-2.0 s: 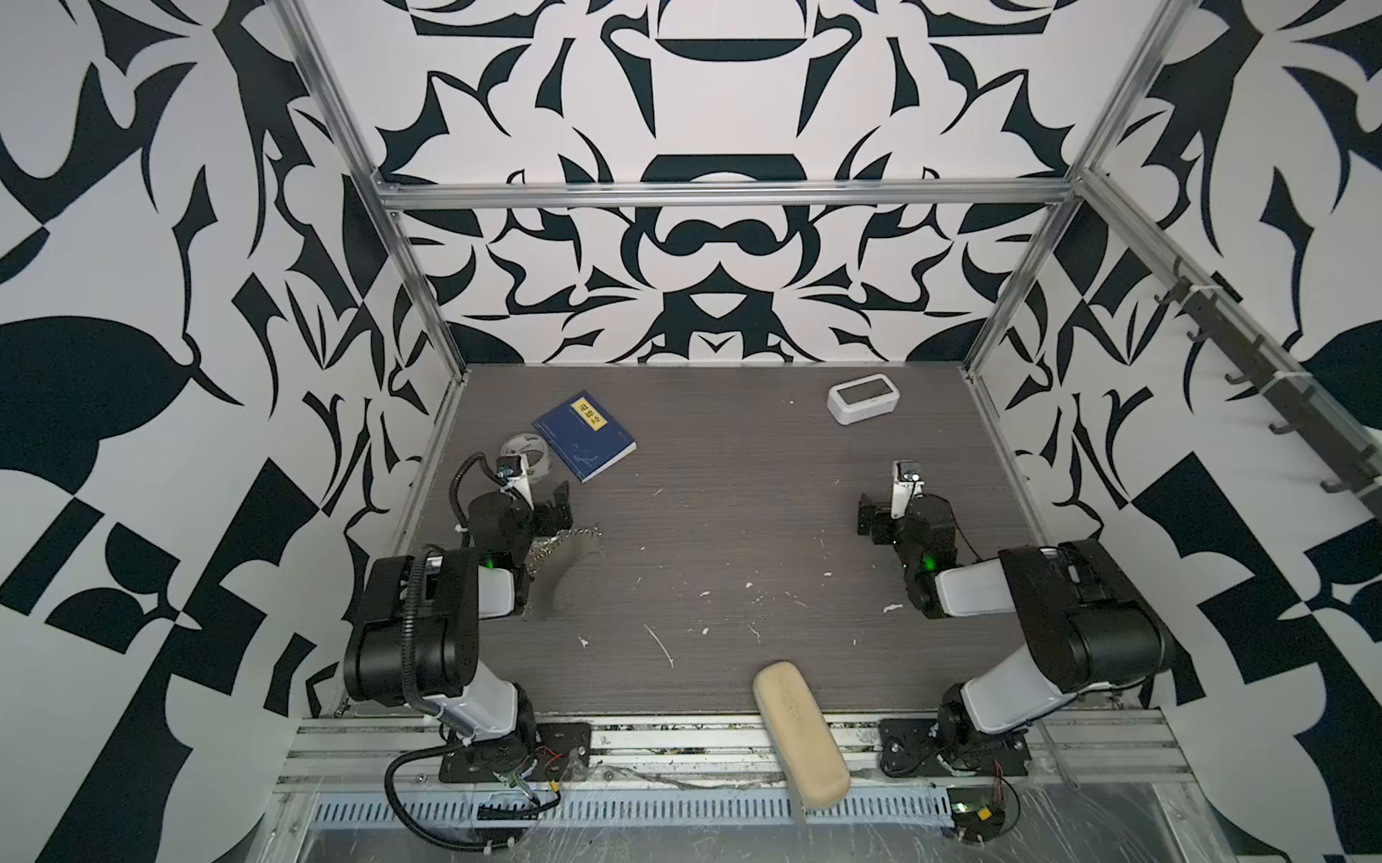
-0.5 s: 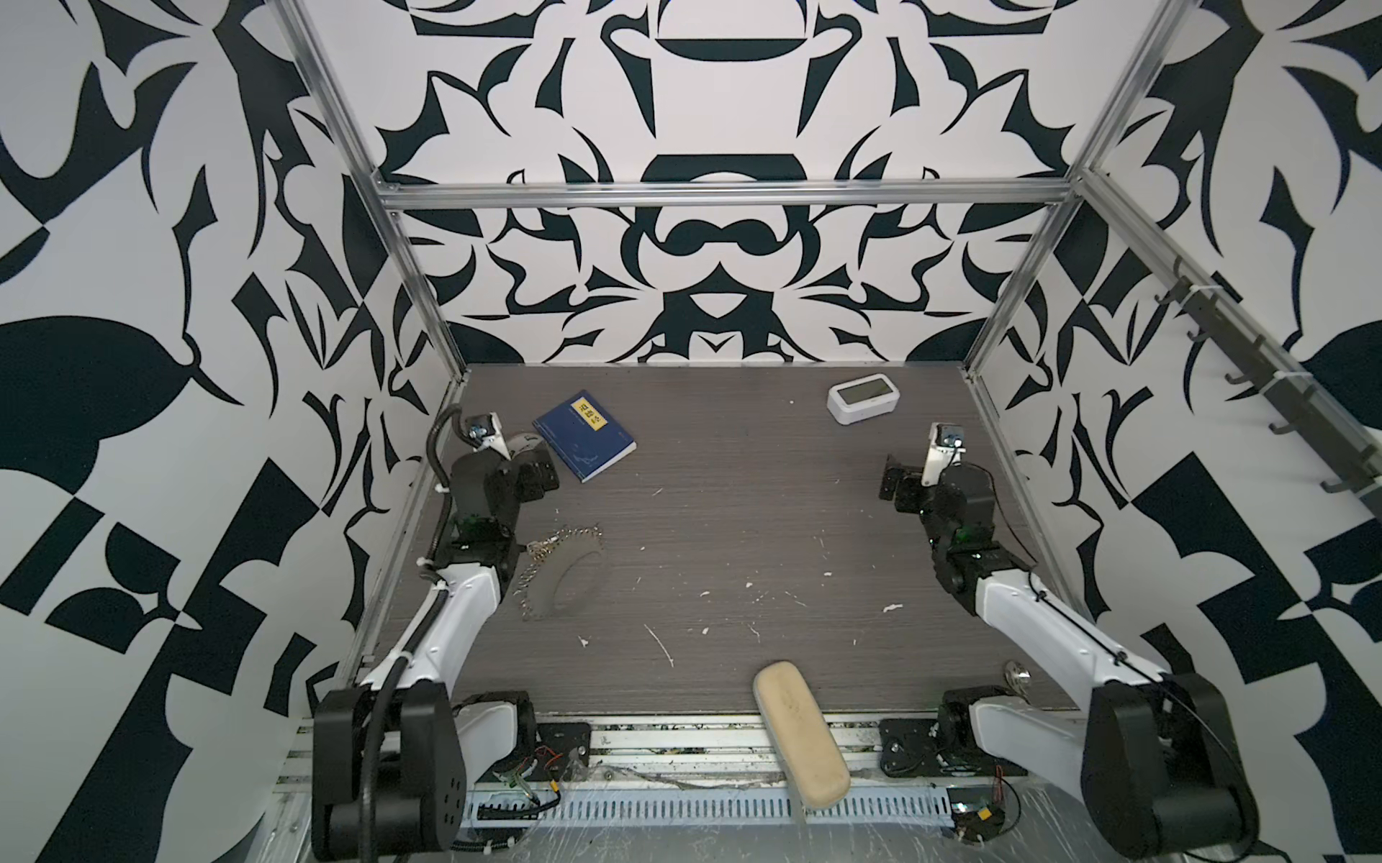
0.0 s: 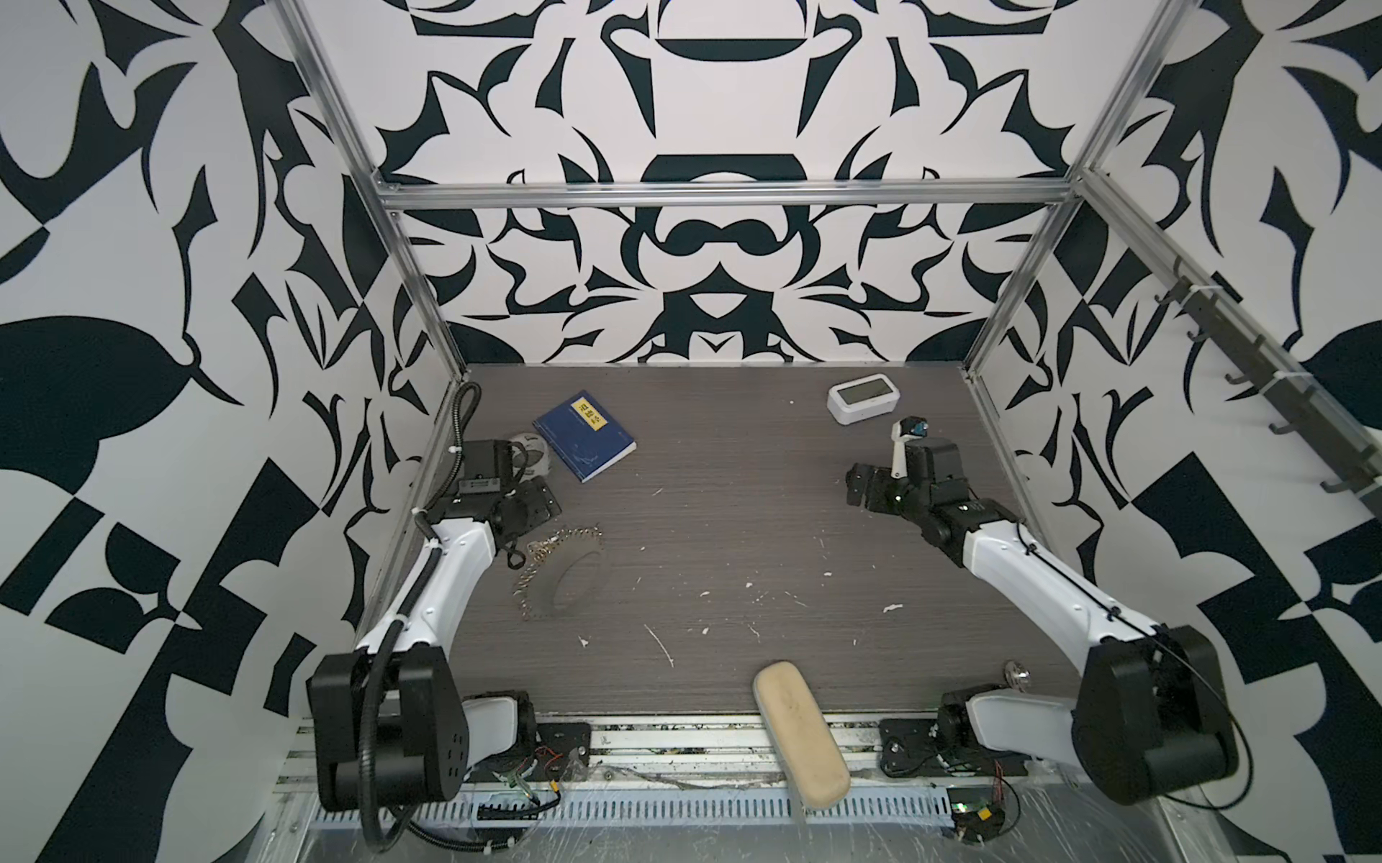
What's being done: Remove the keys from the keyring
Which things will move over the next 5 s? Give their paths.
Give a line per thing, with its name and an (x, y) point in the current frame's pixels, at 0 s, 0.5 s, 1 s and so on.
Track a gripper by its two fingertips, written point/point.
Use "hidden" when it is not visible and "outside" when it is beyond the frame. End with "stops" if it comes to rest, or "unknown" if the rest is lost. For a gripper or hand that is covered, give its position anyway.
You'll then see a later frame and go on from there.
curved metal plate with keyrings: (557, 565) (557, 565) (557, 565) (559, 563) (559, 563) (558, 552) (580, 506) (635, 483) (682, 491) (692, 488) (700, 479)
left gripper: (542, 488)/(557, 511) (516, 518)/(531, 535) (525, 520)/(540, 537) (533, 518)/(542, 535) (536, 516)/(542, 529) (544, 511)/(548, 517) (580, 479)/(581, 485) (647, 452)/(648, 458) (685, 444)/(685, 451) (700, 457)/(700, 464) (703, 461)/(703, 468)
right gripper: (853, 466)/(846, 498) (833, 464)/(829, 496) (829, 460)/(825, 492) (827, 460)/(823, 492) (827, 459)/(825, 491) (825, 456)/(821, 485) (805, 451)/(802, 466) (785, 444)/(786, 454) (791, 422)/(764, 467) (758, 441)/(744, 480) (739, 451)/(730, 481)

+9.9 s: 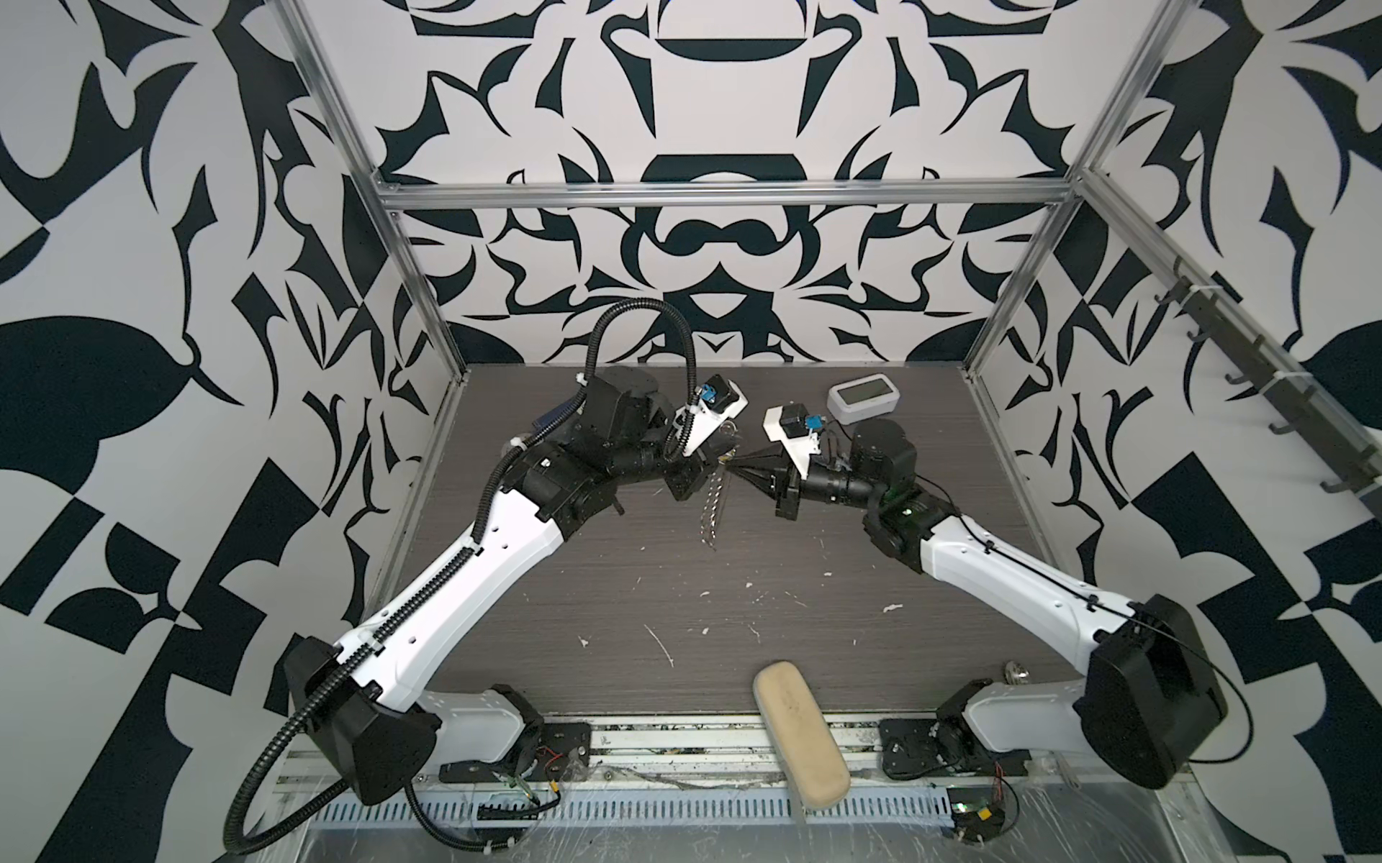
curved metal plate with keyrings: (715, 483) (720, 465) (739, 429) (745, 468) (747, 461) (749, 453) (749, 439) (753, 422) (758, 408) stops
left gripper: (721, 453)/(721, 460) (726, 429)/(726, 436) (700, 421)/(693, 442) (713, 438)/(721, 457) (714, 426)/(730, 445) (723, 420)/(736, 435) (735, 400)/(744, 412) (748, 374)/(755, 386) (755, 366)/(760, 379) (751, 376)/(754, 386) (746, 382)/(747, 390)
right gripper: (726, 462)/(723, 466) (729, 441)/(727, 446) (743, 421)/(741, 425) (754, 447)/(751, 451) (757, 440)/(755, 444) (762, 431)/(759, 435) (761, 424)/(756, 427) (761, 413)/(755, 415) (765, 397)/(759, 399) stops

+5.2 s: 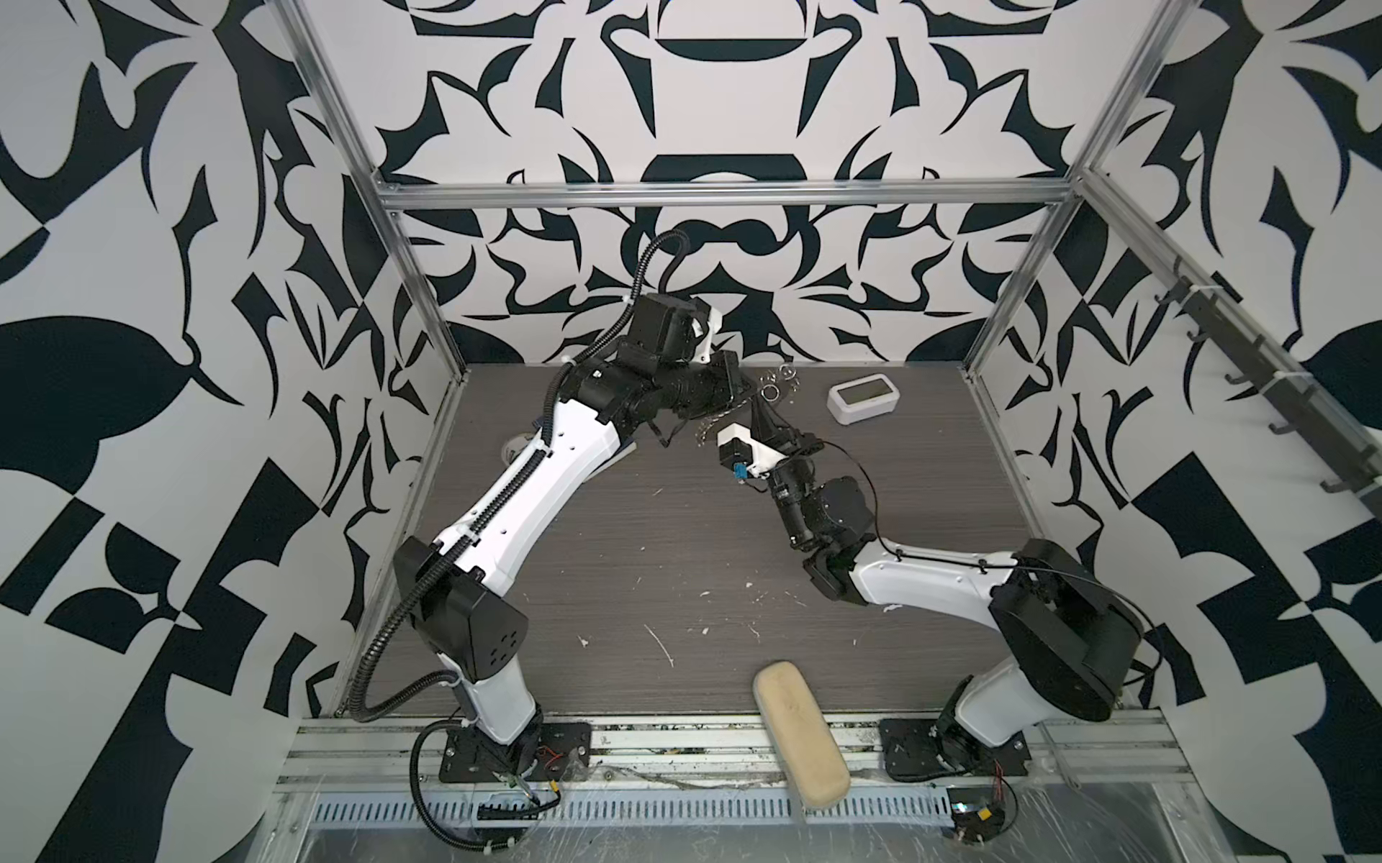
curved metal plate with keyrings: (747, 403) (739, 406) (721, 413) (693, 469) (685, 502) (689, 511) (701, 517) (709, 518) stops
left gripper: (743, 384)/(743, 391) (737, 386)/(737, 392) (724, 390)/(724, 396) (693, 440)/(692, 447) (690, 474)/(689, 481) (702, 485)/(702, 491) (713, 484)/(713, 489) stops
right gripper: (758, 391)/(751, 393) (767, 396)/(752, 403) (783, 404)/(753, 421) (790, 415)/(753, 440) (767, 441)/(741, 468) (742, 466)/(730, 490) (730, 477)/(725, 495) (725, 485)/(723, 500) stops

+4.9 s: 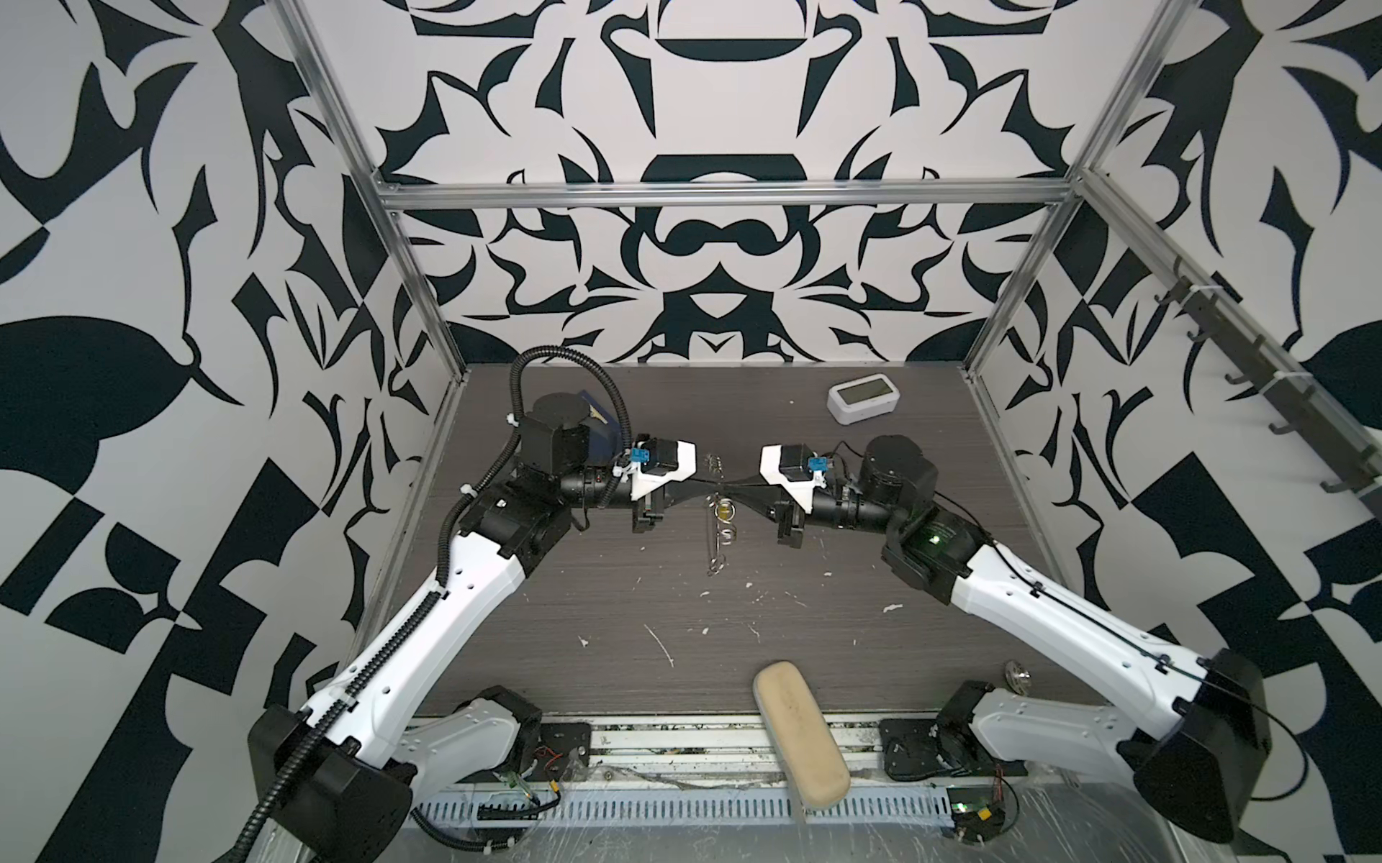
right gripper: (719, 485)/(719, 492) (721, 485)/(721, 492) (722, 481)/(722, 487) (726, 480)/(726, 486) (729, 482)/(729, 488) (730, 483)/(730, 490) (736, 473)/(732, 486) (744, 456)/(736, 478) (742, 452)/(735, 471) stops

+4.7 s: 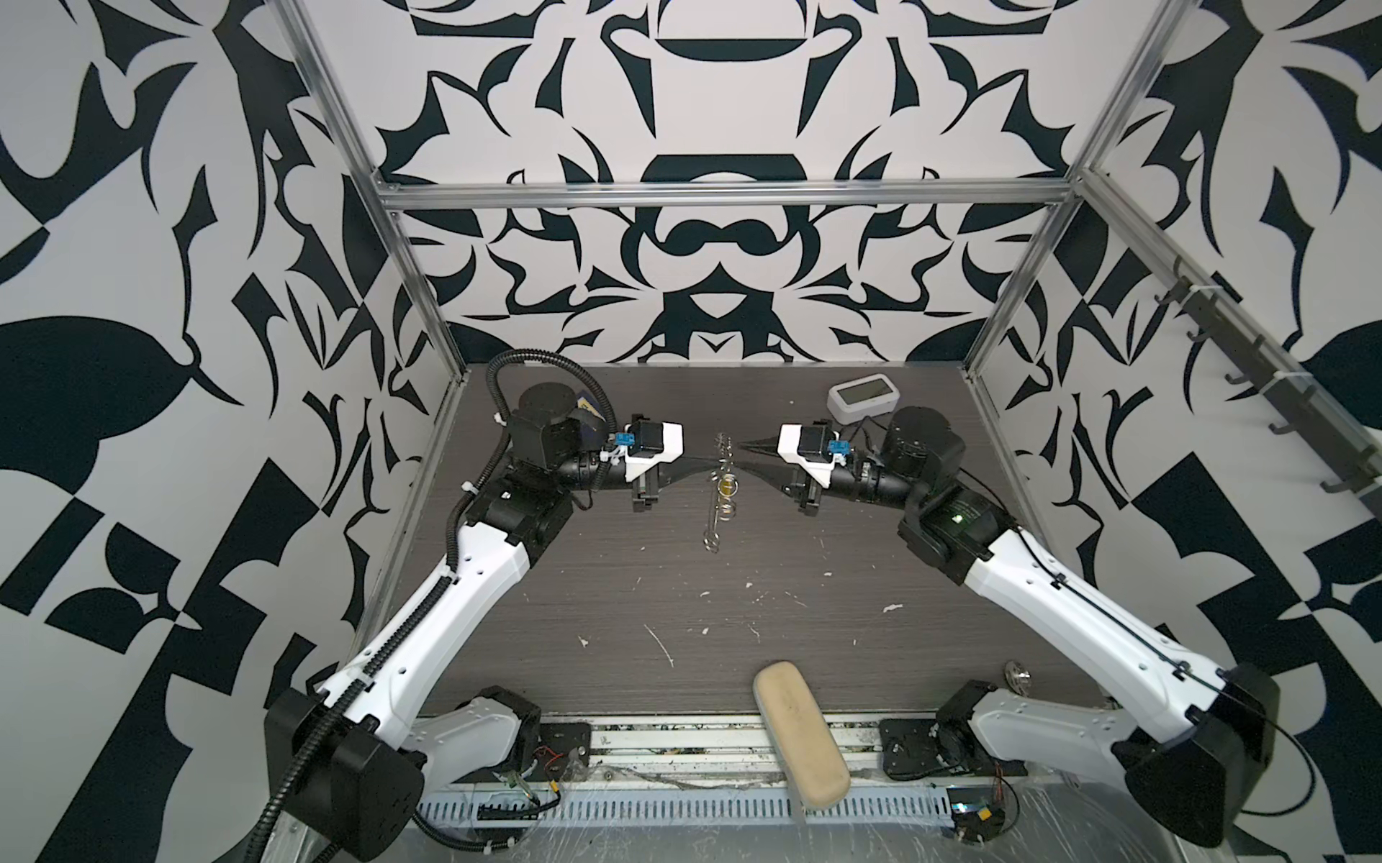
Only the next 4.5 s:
right gripper: (739, 447)/(734, 462) (729, 450)/(728, 467) (730, 451)/(729, 472) (734, 454)/(732, 479) (732, 461)/(729, 483) (725, 467)/(724, 476) (716, 471)/(716, 478) (719, 467)/(719, 474) (729, 461)/(729, 466) (734, 474)/(734, 480)

